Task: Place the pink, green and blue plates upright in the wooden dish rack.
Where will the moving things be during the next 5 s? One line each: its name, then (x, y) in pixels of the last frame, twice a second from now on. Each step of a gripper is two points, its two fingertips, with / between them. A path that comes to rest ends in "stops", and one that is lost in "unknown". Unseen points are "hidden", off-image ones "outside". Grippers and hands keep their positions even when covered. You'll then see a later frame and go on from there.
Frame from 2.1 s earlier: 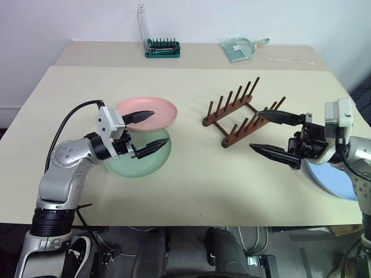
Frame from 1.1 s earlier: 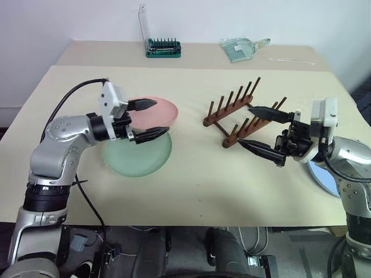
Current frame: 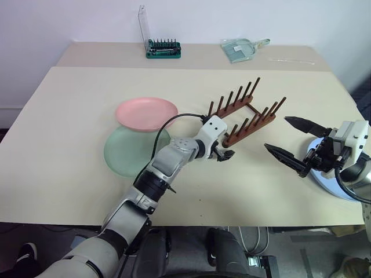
wooden dish rack: (241, 115) (241, 114) (244, 116) (248, 131) (249, 133) (249, 133) (248, 128) (248, 122) (247, 114) (246, 111) (243, 110)
left gripper: (221, 130)/(235, 152) (227, 137)/(237, 146) (225, 140)/(230, 145) (215, 145)/(218, 156) (214, 137)/(219, 162) (214, 136)/(221, 159) (217, 143)/(221, 154) (217, 135)/(220, 142) (216, 127)/(219, 132) (204, 118)/(209, 129) (145, 94)/(155, 115)
right gripper: (284, 118)/(264, 144) (286, 113)/(264, 140) (286, 106)/(264, 134) (282, 108)/(262, 137) (282, 117)/(265, 146) (289, 151)/(277, 178) (273, 154)/(265, 171) (265, 143)/(257, 153) (262, 133)/(253, 139) (269, 129)/(250, 142) (266, 113)/(258, 135)

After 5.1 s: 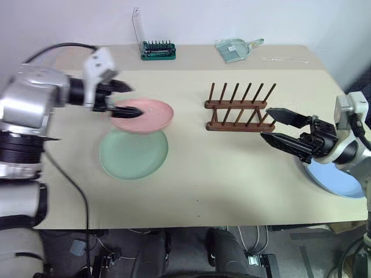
pink plate: (142, 116) (147, 113) (145, 104) (142, 88) (148, 71) (164, 60) (184, 47) (200, 56) (209, 55) (240, 30) (286, 13)
left gripper: (133, 89)/(144, 112) (124, 111)/(128, 133) (135, 115)/(139, 121) (134, 100)/(137, 104) (139, 88)/(139, 88) (147, 84)/(147, 80) (160, 79)/(163, 74) (172, 84)/(175, 80) (179, 83)/(184, 74) (179, 65)/(189, 67) (174, 51)/(192, 81)
right gripper: (265, 110)/(260, 133) (253, 110)/(247, 133) (253, 114)/(246, 137) (254, 111)/(245, 134) (253, 105)/(242, 130) (249, 88)/(235, 117) (233, 75)/(221, 110) (209, 82)/(207, 112) (202, 91)/(205, 104) (223, 61)/(228, 64) (266, 17)/(272, 17)

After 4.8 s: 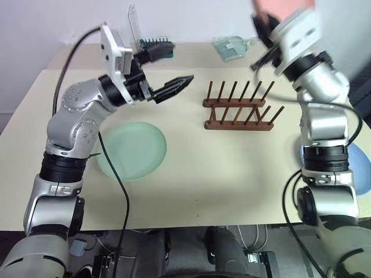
pink plate: (282, 2) (291, 29) (300, 56) (301, 56) (292, 75) (284, 87) (280, 90) (278, 91) (275, 90) (279, 92) (281, 92)
left gripper: (175, 45)/(194, 76) (172, 61)/(188, 88) (169, 78)/(181, 100) (170, 82)/(181, 104) (172, 84)/(183, 106) (172, 85)/(183, 108) (172, 87)/(183, 109) (172, 89)/(183, 111) (134, 99)/(152, 110) (103, 127)/(108, 131) (112, 148)/(116, 149)
right gripper: (255, 14)/(261, 12) (283, 22)/(289, 24) (311, 30)/(316, 36) (318, 26)/(321, 34) (304, 51)/(308, 58) (294, 62)/(298, 73) (292, 60)/(296, 79) (317, 32)/(318, 54) (279, 77)/(279, 98) (265, 76)/(267, 93) (263, 76)/(264, 89)

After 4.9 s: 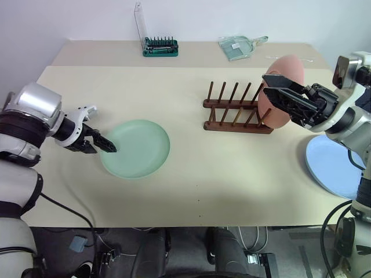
green plate: (135, 149) (140, 147) (157, 44) (179, 3) (218, 4) (263, 3) (307, 1) (271, 24) (265, 45) (259, 72) (253, 85)
left gripper: (112, 150)/(117, 151) (112, 139)/(116, 138) (131, 50)/(134, 47) (158, 18)/(155, 11) (178, 26)/(177, 17) (172, 31)/(183, 26) (166, 36)/(190, 34) (145, 65)/(158, 86) (145, 84)/(155, 109) (148, 88)/(158, 114) (150, 87)/(159, 114)
right gripper: (262, 76)/(263, 89) (265, 77)/(265, 90) (234, 37)/(224, 73) (214, 20)/(205, 60) (215, 12)/(212, 44) (233, 6)/(234, 22) (250, 0)/(256, 0) (280, 0)/(283, 0) (279, 13)/(282, 18) (270, 42)/(273, 48) (275, 22)/(278, 34)

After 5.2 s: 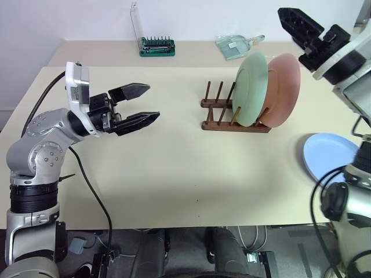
green plate: (250, 89) (253, 90) (253, 90) (252, 90) (249, 89) (253, 90) (253, 90) (253, 90) (254, 91) (262, 92) (264, 92)
blue plate: (338, 164) (341, 167) (341, 165) (340, 159) hidden (282, 6) (263, 26) (243, 46) (232, 69) (227, 88) (226, 95)
left gripper: (150, 87)/(160, 114) (162, 107)/(168, 137) (171, 115)/(174, 147) (175, 118)/(179, 151) (173, 109)/(179, 141) (162, 108)/(170, 137) (160, 106)/(169, 136) stops
right gripper: (279, 9)/(282, 23) (325, 122)/(309, 140) (323, 161)/(308, 173) (321, 166)/(315, 168) outside (316, 3)/(319, 3) (288, 18)/(291, 20) (260, 32)/(264, 36) (243, 54)/(247, 57) (234, 71)/(240, 74) (233, 61)/(240, 63)

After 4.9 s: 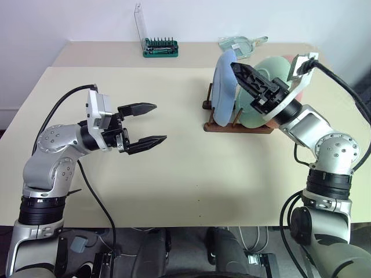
pink plate: (281, 92) (281, 92) (281, 90) (285, 90) (290, 91) (293, 93) stops
blue plate: (225, 88) (232, 121) (246, 146) (261, 146) (261, 148) (261, 148) (258, 148) (256, 150) (254, 154) (249, 158) (256, 149)
left gripper: (157, 107)/(167, 137) (158, 104)/(168, 135) (159, 103)/(169, 133) (159, 103)/(169, 133) (160, 103)/(170, 133) (169, 108)/(176, 138) (177, 111)/(182, 142) (181, 111)/(186, 142) stops
right gripper: (231, 64)/(238, 65) (240, 52)/(246, 55) (247, 44)/(252, 47) (255, 39)/(259, 42) (266, 38)/(270, 41) (319, 94)/(322, 98) (308, 144)/(311, 148) (288, 151)/(292, 156) (284, 150)/(288, 157) (280, 152)/(285, 157) (283, 144)/(287, 149)

